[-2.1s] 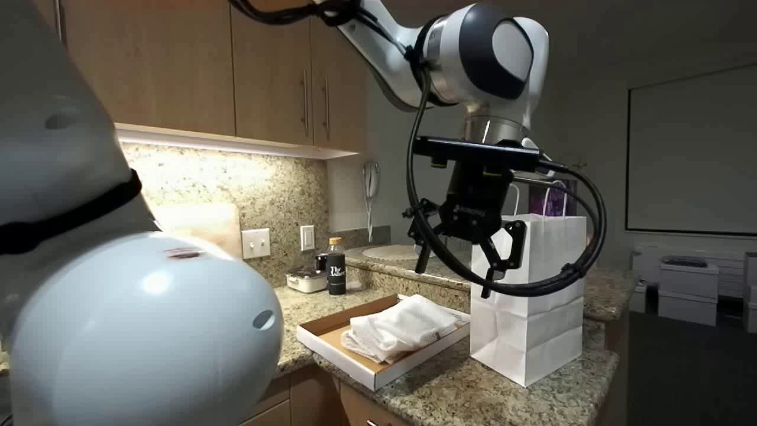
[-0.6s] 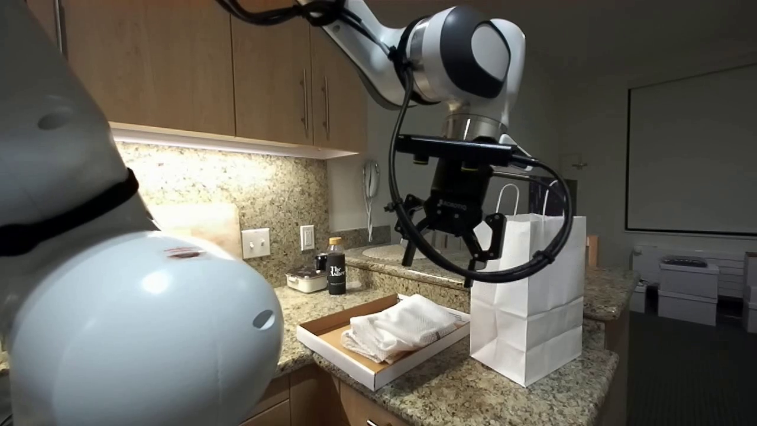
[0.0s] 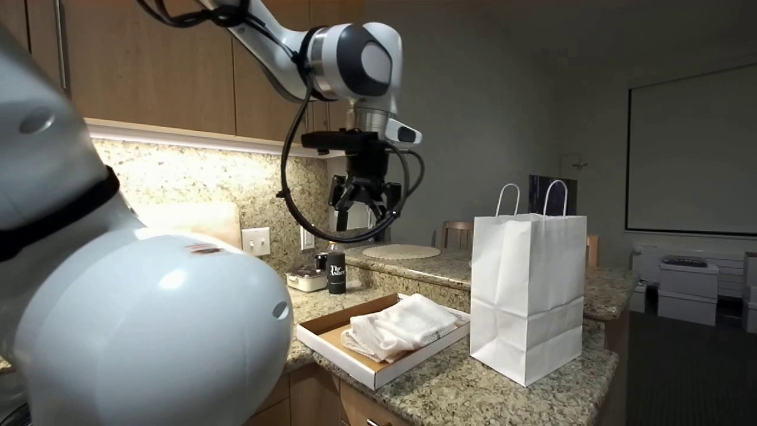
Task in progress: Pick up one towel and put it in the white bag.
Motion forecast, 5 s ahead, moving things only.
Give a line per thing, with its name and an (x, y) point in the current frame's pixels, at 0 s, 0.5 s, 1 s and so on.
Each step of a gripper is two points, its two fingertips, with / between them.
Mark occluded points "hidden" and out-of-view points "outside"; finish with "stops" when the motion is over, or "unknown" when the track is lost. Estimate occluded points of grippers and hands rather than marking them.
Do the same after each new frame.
gripper: (378, 242)/(344, 233) (372, 224)/(351, 221) (385, 236)/(365, 232) (398, 264)/(377, 263) (402, 294)/(381, 295) (412, 311)/(393, 315) (410, 316)/(392, 320) (416, 314)/(398, 320) (426, 321)/(408, 328) (417, 312)/(400, 318) (419, 319)/(402, 325)

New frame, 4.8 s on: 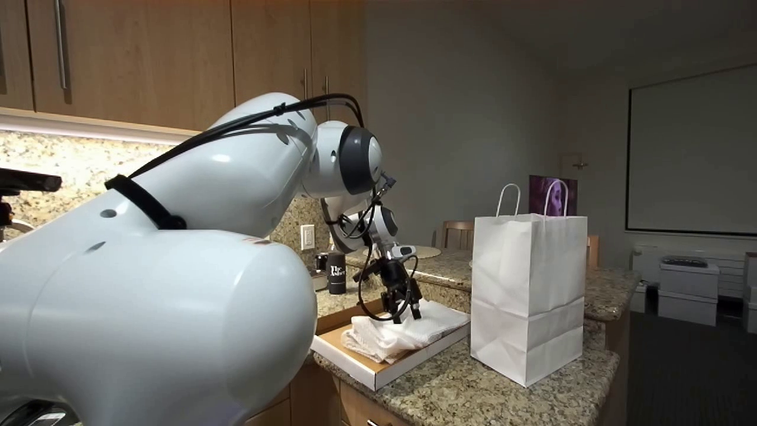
white paper towel: (426, 319) (427, 322) (427, 323) (423, 320) (418, 308) (416, 269) (410, 214) (426, 152) (451, 127) (477, 123) (506, 133)
gripper: (418, 318)/(400, 325) (430, 321)/(412, 329) (432, 328)/(418, 335) (415, 332)/(410, 333) (411, 311)/(409, 310) (409, 273)/(406, 272) (404, 214)/(401, 213) (414, 145)/(411, 145) (462, 123)/(460, 123) (464, 125)/(462, 125) (492, 134)/(490, 134)

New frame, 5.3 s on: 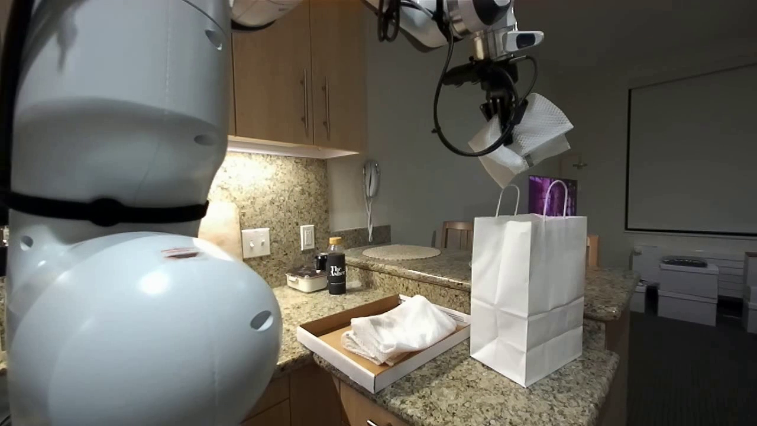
white paper towel: (522, 138) (526, 158) (505, 176) (492, 184) (497, 179) (510, 186) (516, 193) (522, 200) (526, 209) (526, 220) hidden
gripper: (508, 144)/(506, 144) (516, 166)/(514, 166) (493, 180)/(491, 180) (476, 192)/(474, 191) (486, 174)/(485, 173) (498, 182)/(497, 181) (514, 176)/(512, 175) (510, 200)/(509, 199) (513, 212)/(512, 211) (521, 210)/(510, 205) (527, 182)/(505, 174)

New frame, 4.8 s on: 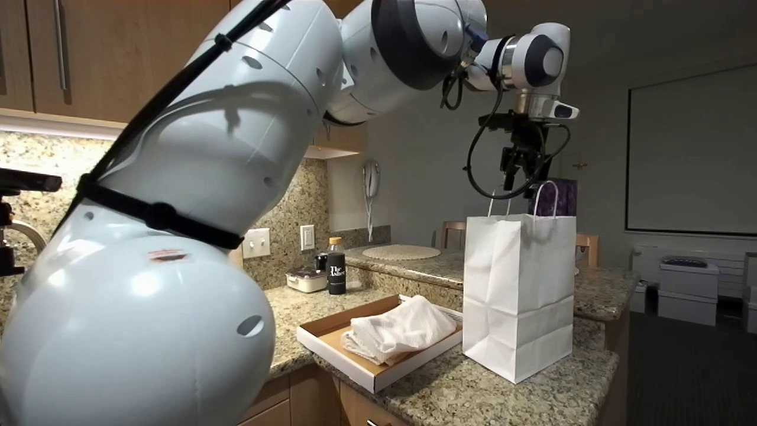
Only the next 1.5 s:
gripper: (527, 198)/(509, 192) (507, 152)/(482, 147) (462, 129)/(431, 133) (451, 110)/(414, 116)

